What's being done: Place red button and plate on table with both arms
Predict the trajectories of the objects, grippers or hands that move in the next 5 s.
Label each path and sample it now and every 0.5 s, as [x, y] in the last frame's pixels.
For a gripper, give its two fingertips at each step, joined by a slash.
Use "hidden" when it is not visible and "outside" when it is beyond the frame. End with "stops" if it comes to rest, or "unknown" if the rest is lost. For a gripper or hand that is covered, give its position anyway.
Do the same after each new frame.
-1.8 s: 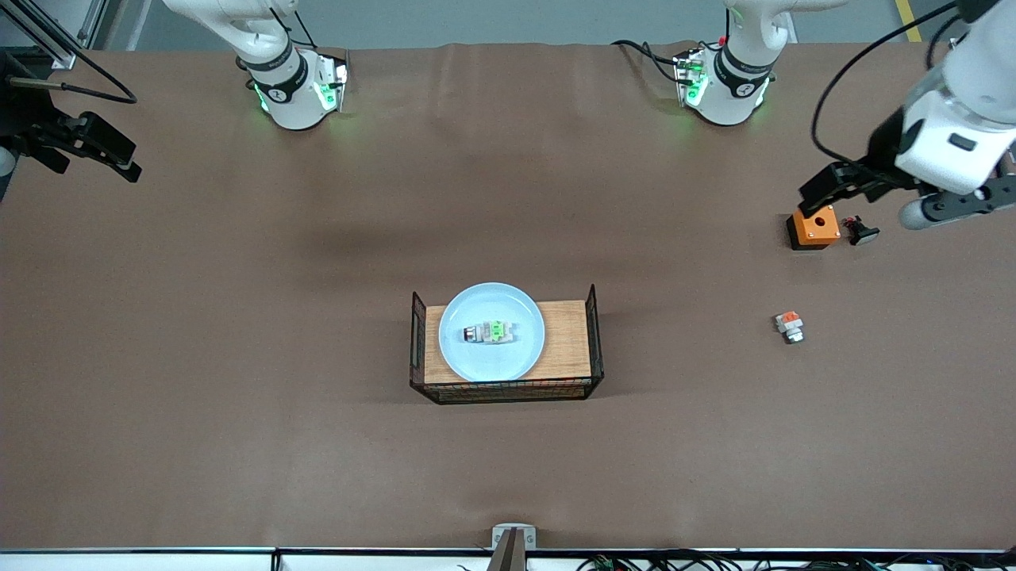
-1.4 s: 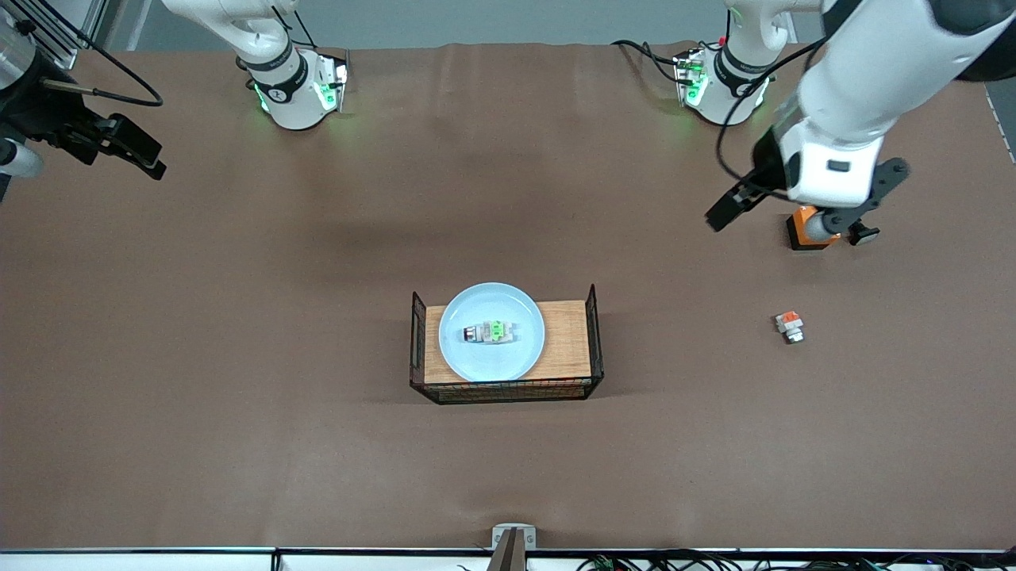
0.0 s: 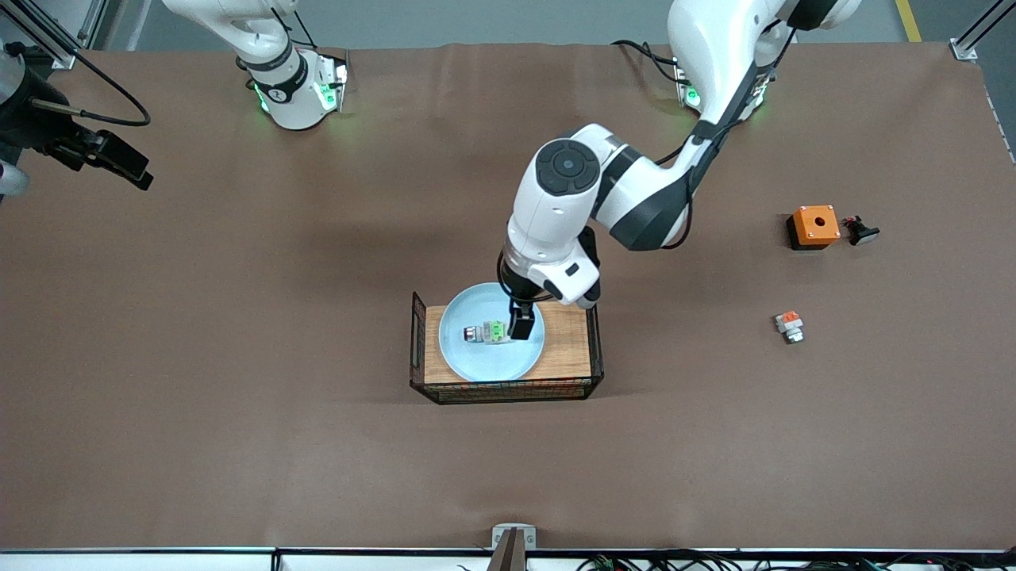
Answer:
small white and green push button: [489, 333] [489, 333] [489, 333] [487, 331] [483, 328] [489, 330] [527, 312] [598, 292] [694, 273] [730, 292] [745, 307]
robot's left gripper: [514, 331]/[513, 284] [506, 337]/[506, 291] [502, 343]/[502, 299] [500, 347]/[501, 303] [493, 341]/[495, 308] [501, 340]/[503, 318] [533, 335]/[536, 311] [610, 306]/[623, 283] [701, 296]/[724, 284] [727, 318]/[750, 316] [739, 326]/[760, 329]
robot's right gripper: [85, 166]/[147, 184] [84, 166]/[146, 184] [84, 167]/[145, 185] [85, 166]/[145, 186] [130, 157]/[180, 190] [215, 155]/[255, 197] [305, 168]/[331, 215] [398, 211]/[407, 260] [426, 251]/[434, 299] [457, 257]/[465, 300] [463, 267]/[470, 306]

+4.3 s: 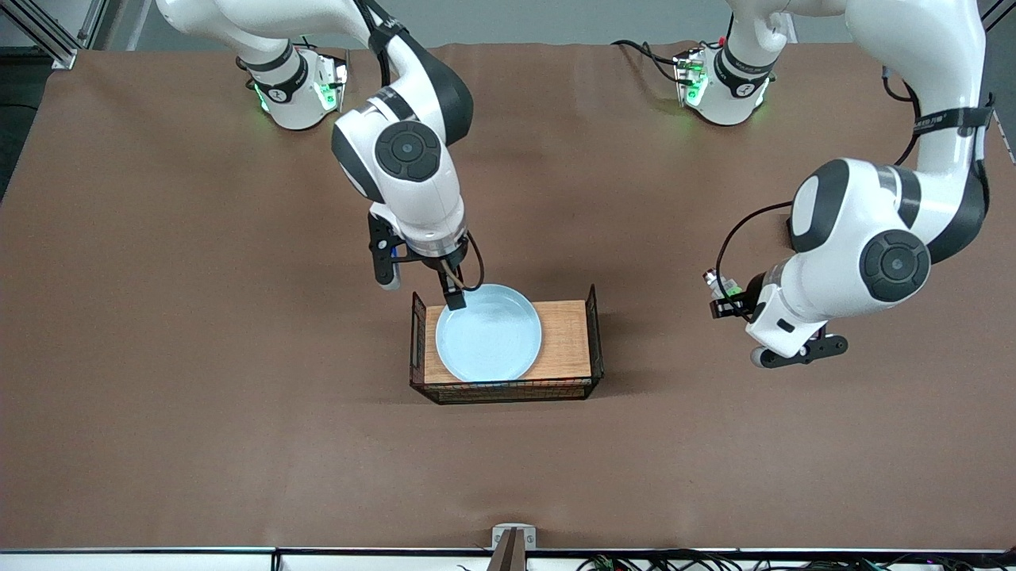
small white and green push button: [722, 285] [743, 304] [749, 311] [751, 312] [747, 316] stops
light blue plate: [489, 335] [489, 335] [489, 335] [489, 335] [492, 337] [492, 339] [484, 333] [442, 282] [302, 234] [151, 239] [134, 276]
robot's left gripper: [719, 310]/[742, 305] [737, 324]/[758, 326] [742, 326]/[762, 330] [744, 325]/[763, 329] [743, 328]/[763, 332] [740, 337]/[782, 341] [757, 333]/[803, 327] [812, 277]/[870, 279] [868, 196]/[936, 199] [882, 182]/[955, 184] [882, 176]/[955, 179]
robot's right gripper: [449, 257]/[458, 301] [463, 263]/[470, 302] [466, 277]/[473, 314] [473, 287]/[477, 311] [476, 291]/[478, 300] [479, 295]/[479, 296] [473, 285]/[473, 286] [441, 232]/[442, 233] [271, 169]/[272, 170] [76, 203]/[77, 204] [69, 267]/[70, 268]

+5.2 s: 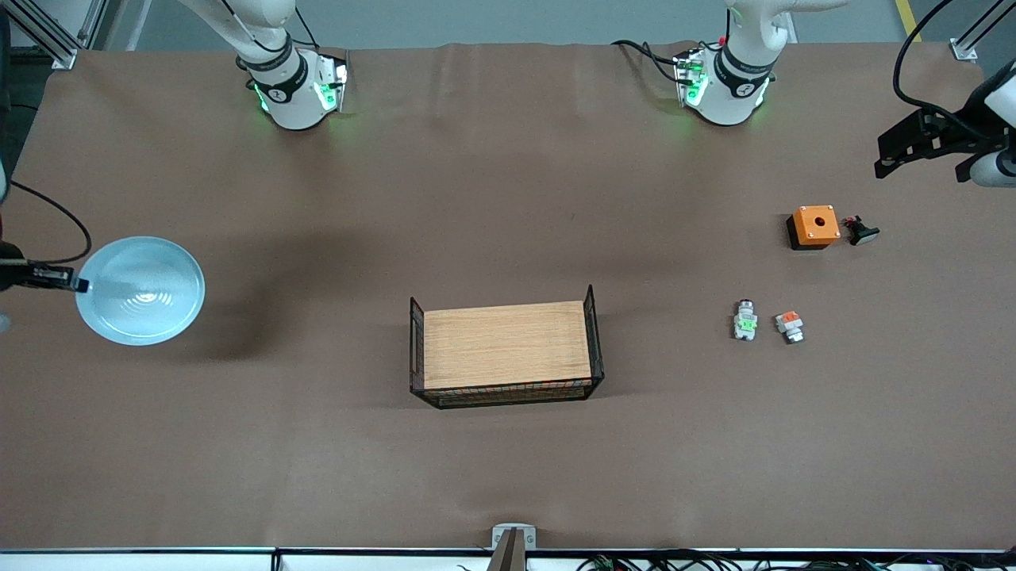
light blue plate: [140, 290] [174, 314] [205, 323] [223, 325] stops
robot's right gripper: [83, 286]/[84, 286] [125, 323]/[126, 323] [161, 334]/[162, 333] [180, 340]/[182, 339] [158, 353]/[178, 346] [103, 366]/[143, 352] [30, 322]/[82, 313] [39, 267]/[100, 271] [86, 247]/[146, 253] [73, 234]/[136, 240] [35, 207]/[105, 215]

